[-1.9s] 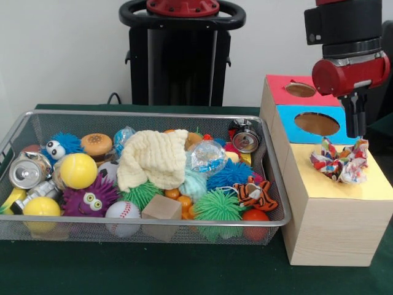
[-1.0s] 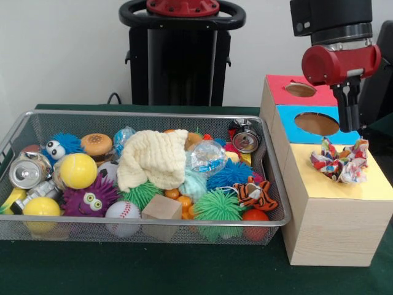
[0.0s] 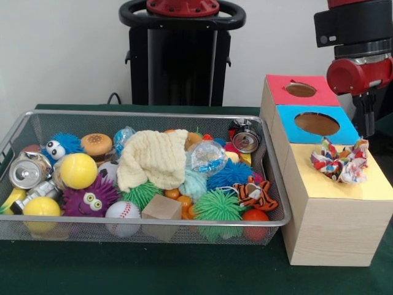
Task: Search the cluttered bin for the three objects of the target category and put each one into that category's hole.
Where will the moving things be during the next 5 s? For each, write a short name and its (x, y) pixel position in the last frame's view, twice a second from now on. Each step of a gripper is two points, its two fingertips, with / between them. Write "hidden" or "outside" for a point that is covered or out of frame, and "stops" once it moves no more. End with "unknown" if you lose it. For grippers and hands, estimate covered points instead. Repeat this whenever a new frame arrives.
crumpled colorful paper: (341, 162) (341, 162) (341, 162) (341, 162) (341, 162) (341, 162) (343, 163) (346, 164) (349, 165) (351, 166) (353, 170)
gripper: (366, 134)/(366, 134) (360, 137)/(360, 137) (352, 141)/(352, 141) (345, 141)/(345, 141) (338, 142)/(338, 142) (340, 145)/(340, 145) (339, 153)/(339, 153) (342, 155)/(342, 155) (348, 155)/(348, 155) (351, 156)/(351, 156) (354, 164)/(354, 164)

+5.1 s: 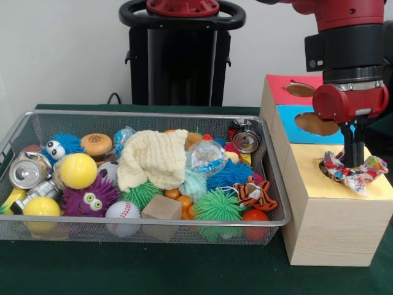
crumpled colorful paper: (353, 171) (352, 173) (349, 169) (341, 165) (340, 167) (333, 175) hidden hidden hidden hidden hidden
gripper: (354, 165)/(354, 165) (354, 170)/(354, 170) (347, 166)/(347, 166) (335, 159)/(335, 159) (332, 164)/(332, 164) (331, 170)/(331, 170) (326, 180)/(326, 180) (326, 191)/(326, 191) (330, 193)/(330, 193) (338, 194)/(338, 194) (340, 191)/(340, 191)

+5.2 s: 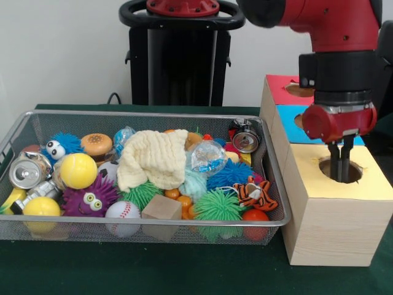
gripper: (338, 180)/(338, 180) (351, 146)/(351, 146) (376, 130)/(376, 130) outside (388, 126)/(388, 126) (290, 131)/(290, 131) (249, 133)/(249, 133) (236, 135)/(236, 135) (228, 137)/(228, 137) (231, 138)/(231, 138) (234, 138)/(234, 138)

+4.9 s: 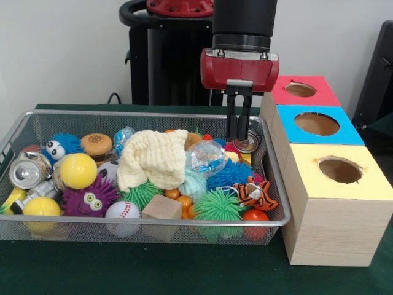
gripper: (234, 138)/(234, 138) (234, 137)/(234, 137) (225, 134)/(225, 134) (223, 132)/(223, 132) (237, 132)/(210, 131) (239, 132)/(212, 131) (245, 131)/(218, 130) (246, 124)/(218, 123) (237, 115)/(210, 115) (211, 116)/(185, 115) (198, 123)/(173, 123)

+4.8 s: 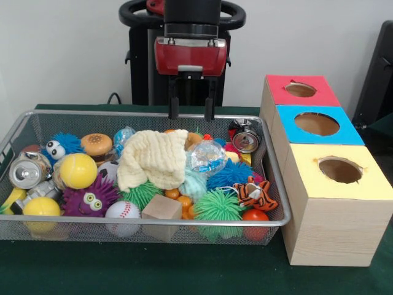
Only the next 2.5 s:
gripper: (198, 124)/(173, 123) (199, 124)/(174, 124) (208, 125)/(183, 125) (213, 125)/(188, 126) (216, 125)/(191, 126) unknown

